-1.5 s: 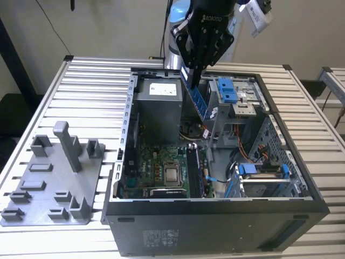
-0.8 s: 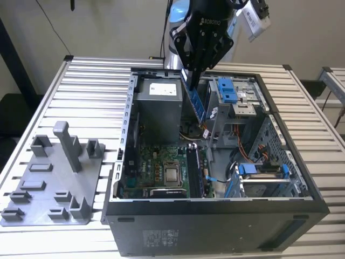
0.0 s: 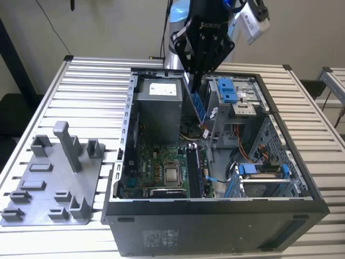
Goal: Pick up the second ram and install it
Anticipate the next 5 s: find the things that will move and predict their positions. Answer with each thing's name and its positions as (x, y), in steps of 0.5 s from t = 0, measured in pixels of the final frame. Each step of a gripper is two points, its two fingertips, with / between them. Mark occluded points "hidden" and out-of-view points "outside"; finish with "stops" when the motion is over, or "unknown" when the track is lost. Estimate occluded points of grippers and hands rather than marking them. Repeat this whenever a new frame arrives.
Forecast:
blue RAM stick: (195, 98) (197, 100) (199, 102) (199, 106) (199, 110) (197, 113) (197, 116) (196, 120) stops
black Robotiq gripper: (192, 93)/(195, 93) (195, 95)/(198, 95) (198, 97)/(201, 97) (197, 101)/(200, 101) (196, 103)/(199, 103) (195, 107)/(198, 107) (195, 110)/(197, 110) (194, 114)/(197, 114) stops

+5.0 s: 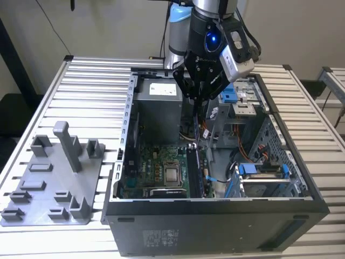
blue RAM stick: (196, 121) (196, 124) (196, 127) (196, 130) (196, 133) (197, 137) (197, 140) (197, 143) (197, 146) (197, 149) (196, 152)
black Robotiq gripper: (194, 115)/(197, 115) (194, 118)/(197, 118) (194, 121)/(197, 121) (195, 124)/(197, 124) (195, 127)/(198, 127) (195, 131)/(198, 131) (195, 134)/(198, 134) (196, 137)/(198, 137) (195, 140)/(198, 140) (195, 143)/(198, 143) (195, 146)/(197, 146)

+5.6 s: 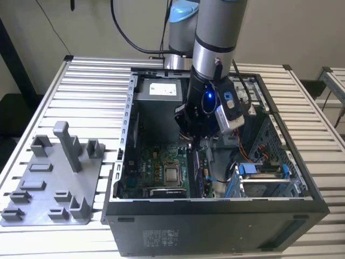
blue RAM stick: (196, 155) (195, 158) (195, 161) (195, 164) (194, 166) (194, 167) stops
black Robotiq gripper: (194, 150)/(197, 150) (194, 153)/(196, 153) (193, 156)/(196, 156) (193, 159)/(196, 159) (193, 160)/(196, 160) (193, 162)/(195, 162) (192, 163)/(195, 163) stops

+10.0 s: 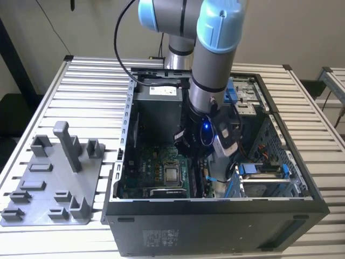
black Robotiq gripper: (193, 167)/(196, 167) (193, 168)/(196, 168) (192, 168)/(197, 168) (191, 168)/(197, 168) (192, 163)/(198, 163) (192, 158)/(199, 158) (193, 155)/(199, 155) stops

